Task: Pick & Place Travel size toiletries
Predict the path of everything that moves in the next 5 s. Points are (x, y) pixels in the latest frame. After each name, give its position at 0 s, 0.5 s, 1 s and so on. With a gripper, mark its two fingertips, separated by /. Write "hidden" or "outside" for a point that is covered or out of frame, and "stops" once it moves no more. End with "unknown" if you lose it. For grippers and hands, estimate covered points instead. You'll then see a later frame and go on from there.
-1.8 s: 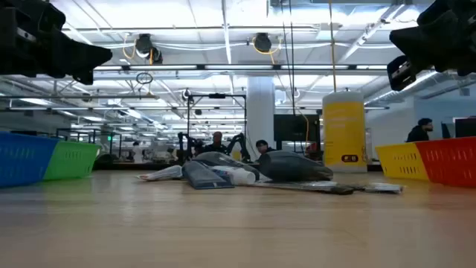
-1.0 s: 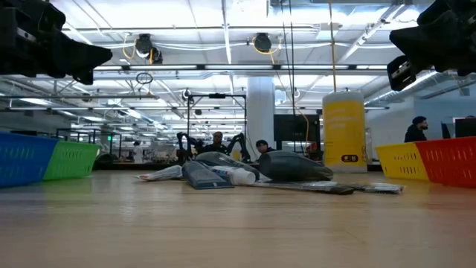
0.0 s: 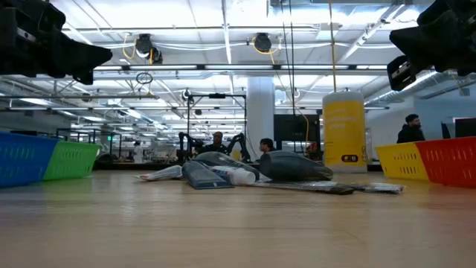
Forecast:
robot's left gripper: (114, 52)/(113, 51) (114, 52)/(113, 51) (114, 52)/(113, 51) (115, 50)/(114, 49) (117, 47)/(116, 46) (131, 76)/(130, 75) (140, 85)/(139, 84) (147, 97)/(146, 96) (151, 103)/(151, 102) (151, 108)/(151, 107) (153, 100)/(152, 99)
robot's right gripper: (392, 47)/(392, 47) (392, 47)/(392, 47) (380, 23)/(380, 23) (336, 67)/(334, 72) (286, 95)/(285, 104) (290, 149)/(289, 151) (297, 174)/(296, 173) (315, 134)/(315, 135) (424, 99)/(419, 98) (429, 144)/(418, 141) (424, 115)/(415, 109)

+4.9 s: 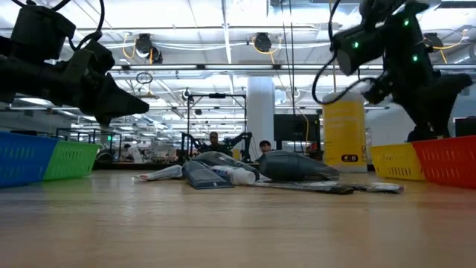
dark grey bottle: (225, 165) (225, 165) (225, 165) (225, 165) (226, 166) (223, 164) (155, 140) (71, 111) (10, 92) (39, 116) (62, 134)
dark blue-grey tube: (203, 175) (203, 175) (203, 175) (203, 175) (195, 176) stops
robot's left gripper: (152, 104)/(152, 103) (162, 61)/(161, 59) (201, 75)/(200, 74) (236, 120)/(228, 123) (234, 174)/(221, 180) (225, 175)/(217, 180) (183, 126)/(176, 126) (64, 97)/(56, 94) outside (58, 90)/(51, 94) (54, 137)/(41, 142)
robot's right gripper: (442, 122)/(427, 117) (297, 76)/(295, 82) (269, 107)/(270, 112) (281, 123)/(279, 124) (290, 130)/(287, 131) (289, 130)/(288, 131) (289, 132)/(288, 132) (289, 130)/(288, 131) (288, 127)/(287, 129) (287, 123)/(285, 125) (286, 122)/(285, 125)

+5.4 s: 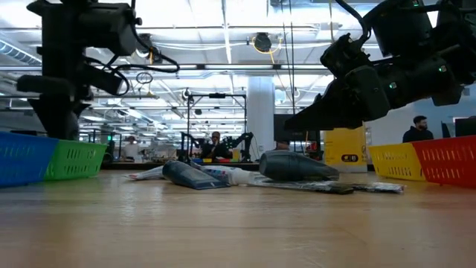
plastic-wrapped black comb: (303, 187) (303, 187) (303, 187) (303, 187) (303, 187) (295, 187) (274, 189) (242, 190) (234, 190) stops
plastic-wrapped black comb: (356, 187) (356, 187) (356, 187) (356, 187) (355, 187) (349, 188) (324, 194) (277, 200) (267, 202) stops
robot's left gripper: (67, 142)/(58, 145) (42, 134)/(33, 141) (101, 119)/(102, 122) (202, 88)/(202, 76) (236, 110)/(232, 96) (283, 82)/(275, 60) (293, 96)/(293, 79) (274, 129)/(276, 124) (229, 112)/(224, 107) (254, 108)/(253, 105) (272, 159)/(272, 158)
robot's right gripper: (286, 122)/(285, 125) (286, 121)/(285, 124) (286, 121)/(285, 124) (302, 117)/(294, 126) (371, 159)/(367, 168) (376, 175)/(356, 186) (381, 146)/(355, 155) (337, 174)/(310, 186) (306, 140)/(288, 147) (325, 189)/(307, 189) (358, 135)/(330, 144)

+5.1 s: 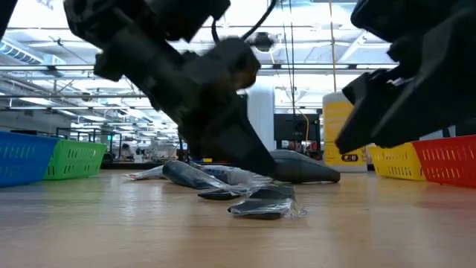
dark blue-grey tube: (193, 176) (187, 175) (181, 175) stops
white toothpaste tube: (225, 175) (241, 175) (257, 174) stops
plastic-wrapped black comb: (266, 203) (286, 203) (306, 204) (222, 202) (221, 203) (232, 200) (254, 202) (277, 204) (282, 203) (286, 202) (298, 200)
robot's left gripper: (275, 170)/(275, 170) (345, 123)/(345, 123) (220, 110)/(220, 110) (199, 106)/(199, 106) (198, 149)/(198, 149) (256, 186)/(256, 186) (268, 124)/(268, 124) (259, 190)/(259, 190) (242, 151)/(242, 150) (202, 197)/(202, 197) (199, 216)/(199, 216)
robot's right gripper: (367, 134)/(337, 143) (379, 121)/(347, 130) (339, 199)/(333, 200) (248, 132)/(248, 132) (308, 134)/(306, 144) (324, 137)/(315, 166) (369, 168)/(353, 185) (398, 203)/(338, 195) (393, 213)/(333, 191) (391, 200)/(334, 174) (383, 201)/(331, 155)

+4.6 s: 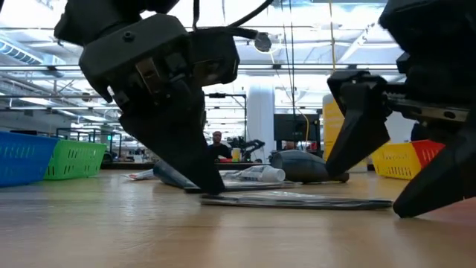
plastic-wrapped black comb: (296, 201) (299, 199) (300, 199) (301, 198) (294, 194) (284, 198) (277, 198) (278, 198) (284, 197) (289, 197) (289, 197)
robot's left gripper: (204, 202)/(204, 202) (199, 217)/(199, 217) (204, 214)/(204, 214) (204, 214)/(204, 214) (213, 207)/(213, 207) (223, 195)/(223, 195) (206, 117)/(206, 117) (209, 200)/(208, 200) (226, 197)/(226, 197) (207, 155)/(207, 155) (202, 193)/(202, 193)
robot's right gripper: (393, 202)/(333, 171) (379, 196)/(331, 150) (394, 188)/(343, 138) (396, 206)/(340, 161) (350, 193)/(312, 152) (334, 189)/(321, 176) (349, 137)/(333, 141) (338, 163)/(343, 187) (335, 158)/(345, 190) (334, 154)/(344, 187) (336, 158)/(349, 191)

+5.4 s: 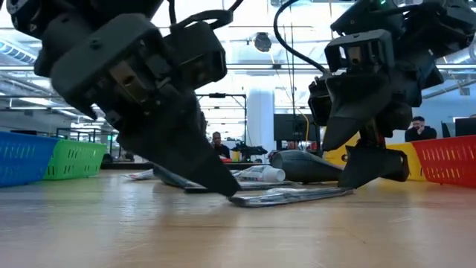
plastic-wrapped black comb: (291, 197) (283, 196) (278, 194) (276, 192) (275, 191) (274, 191) (274, 191) (267, 188) (262, 183) (258, 167) (255, 150)
robot's left gripper: (234, 186)/(234, 186) (220, 153)/(220, 152) (200, 205)/(200, 205) (220, 215)/(220, 215) (221, 215)/(221, 215) (226, 109)/(226, 108) (253, 126)/(258, 117) (268, 95)/(264, 96) (264, 123)/(259, 133) (266, 137)/(266, 146) (259, 145)/(259, 154)
robot's right gripper: (329, 144)/(344, 182) (336, 138)/(348, 180) (346, 150)/(359, 189) (333, 145)/(345, 184) (314, 100)/(323, 150) (340, 111)/(311, 135) (338, 197)/(310, 185) (325, 204)/(318, 200) (307, 182)/(307, 181) (297, 143)/(297, 143) (295, 131)/(295, 131)

